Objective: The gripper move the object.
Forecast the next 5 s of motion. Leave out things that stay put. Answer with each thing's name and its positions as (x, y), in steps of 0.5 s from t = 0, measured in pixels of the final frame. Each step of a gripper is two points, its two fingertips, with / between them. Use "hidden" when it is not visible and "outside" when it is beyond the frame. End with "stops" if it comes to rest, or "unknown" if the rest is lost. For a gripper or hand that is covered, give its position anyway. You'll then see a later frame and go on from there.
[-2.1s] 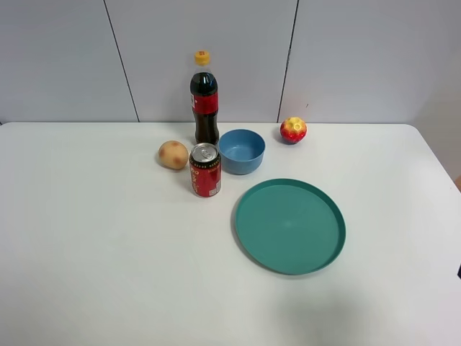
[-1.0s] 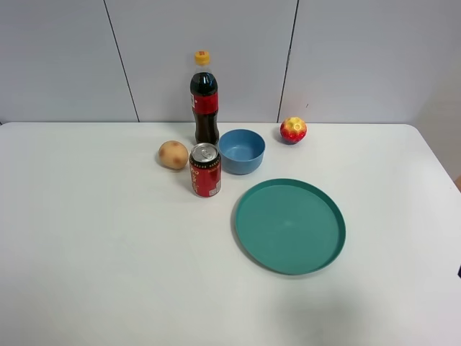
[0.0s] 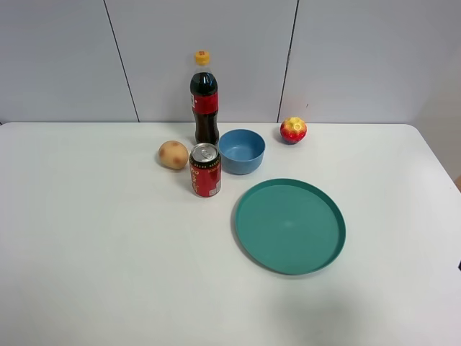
black robot gripper: outside outside (434, 112)/(440, 95) (389, 99)/(403, 76) (359, 98)/(373, 76) (315, 105)/(324, 88) (300, 111)/(309, 96) (294, 115)/(302, 100) (279, 121)/(287, 107) (270, 127)/(277, 113) (272, 132)/(278, 118)

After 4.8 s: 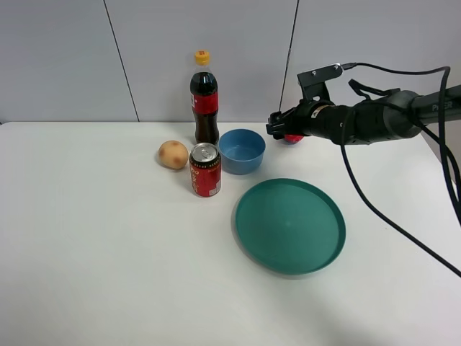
rainbow ball: (293, 130) (293, 130) (293, 130) (293, 130) (293, 129) (289, 125) (288, 123) (287, 123) (282, 117) (282, 102) (269, 85)
black robot gripper: (269, 130)/(275, 115) (278, 135)/(285, 122) (283, 136)/(290, 124) (281, 133)/(290, 121) (279, 132)/(292, 120) (276, 130)/(291, 118) (274, 130)/(292, 118) (273, 132)/(292, 120) (269, 126)/(287, 114) (269, 112)/(288, 100) (257, 96)/(275, 82)

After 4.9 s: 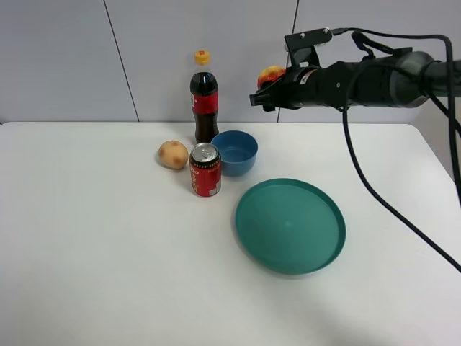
rainbow ball: (273, 81) (245, 105) (197, 125) (164, 186) (169, 215) (177, 224) (182, 229) (185, 230) (187, 230) stops
black robot gripper: (261, 91)/(278, 78) (235, 118)/(252, 99) (190, 141)/(206, 118) (157, 203)/(175, 179) (160, 230)/(180, 208) (168, 238)/(188, 217) (172, 242)/(193, 221) (174, 244)/(196, 222) (175, 245)/(200, 221) (175, 238)/(202, 214) (171, 224)/(200, 201)

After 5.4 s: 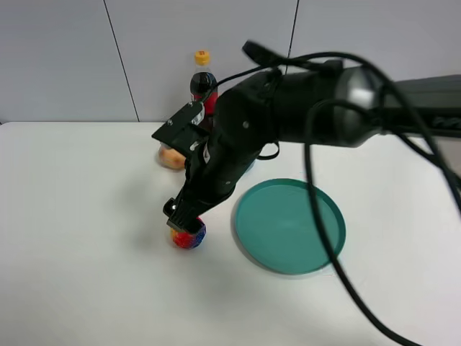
black robot gripper: (169, 211)/(197, 189) (196, 171)/(201, 142) (313, 137)/(320, 99) outside outside outside outside outside outside outside outside

